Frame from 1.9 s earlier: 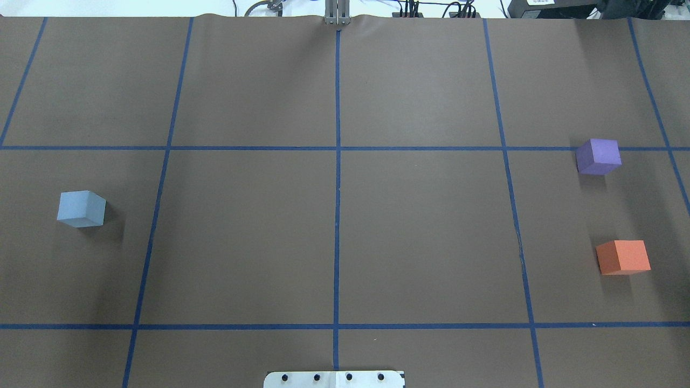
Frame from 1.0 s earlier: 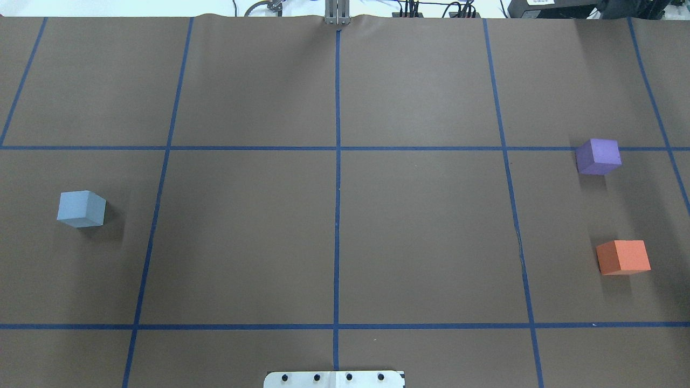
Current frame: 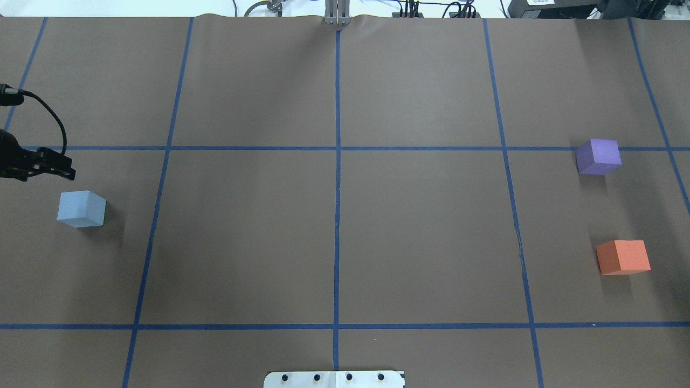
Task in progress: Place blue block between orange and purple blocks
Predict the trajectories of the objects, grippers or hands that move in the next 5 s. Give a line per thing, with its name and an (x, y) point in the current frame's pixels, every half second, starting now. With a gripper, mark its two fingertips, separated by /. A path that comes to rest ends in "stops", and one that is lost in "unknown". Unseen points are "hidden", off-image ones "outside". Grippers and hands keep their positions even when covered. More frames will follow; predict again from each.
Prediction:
light blue block: (82, 209) (82, 209) (82, 209) (82, 209) (82, 209) (107, 194) (170, 177) (263, 183) (331, 192) (343, 205) (343, 205)
robot's left gripper: (25, 175)/(69, 175) (48, 196)/(92, 194) (54, 211)/(97, 210) (59, 212)/(101, 212) (73, 210)/(98, 210) (99, 193)/(125, 193) (211, 175)/(237, 172) (308, 186)/(332, 183) (327, 202)/(350, 200) (324, 201)/(364, 198) (295, 160)/(338, 150)
robot's right gripper: outside outside outside outside outside outside outside outside outside (650, 83)/outside (548, 79)/(600, 91)

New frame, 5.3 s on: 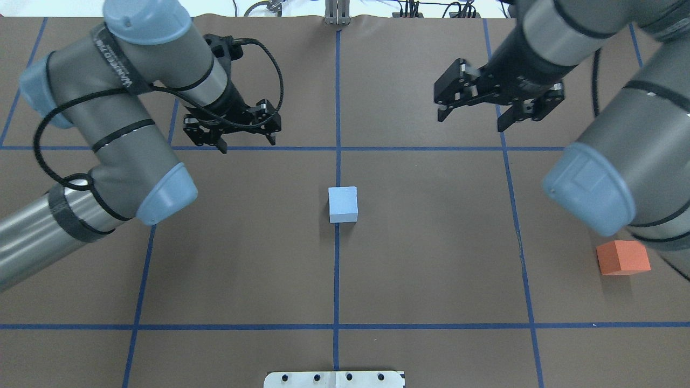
light blue block: (343, 205) (343, 205) (343, 205) (343, 205) (343, 204) (341, 198) (366, 184) (471, 146) (579, 127) (655, 131) (664, 153)
robot's left gripper: (229, 149)/(273, 142) (122, 141)/(168, 141) (31, 125)/(80, 132) (1, 124)/(50, 134) outside/(48, 136) outside/(47, 136) outside/(14, 137) outside outside outside outside
robot's right gripper: (441, 116)/(496, 124) (335, 170)/(385, 173) (316, 197)/(360, 197) (323, 201)/(364, 198) (325, 206)/(363, 202) (327, 204)/(352, 202) (345, 184)/(372, 183) (443, 144)/(472, 143) (582, 115)/(611, 110) (646, 136)/(673, 131) (654, 159)/(681, 158)

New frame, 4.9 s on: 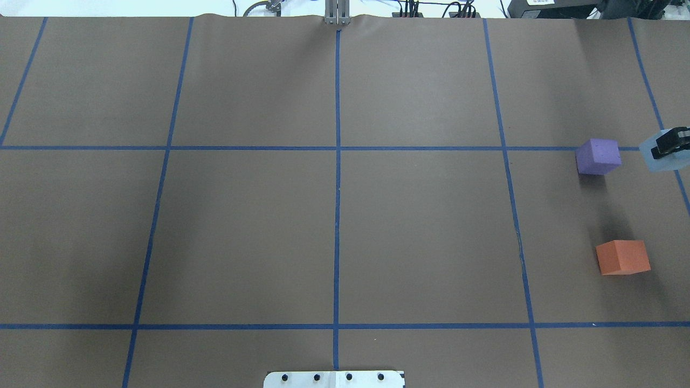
light blue block: (667, 151) (646, 169) (625, 187) (609, 200) stops
robot's right gripper: (655, 157)/(682, 155) (625, 184)/(649, 185) (606, 201)/(630, 200) (595, 199)/(619, 199) (596, 200)/(619, 200) (592, 199)/(627, 199) (598, 188)/(638, 188) (673, 152)/outside outside outside outside

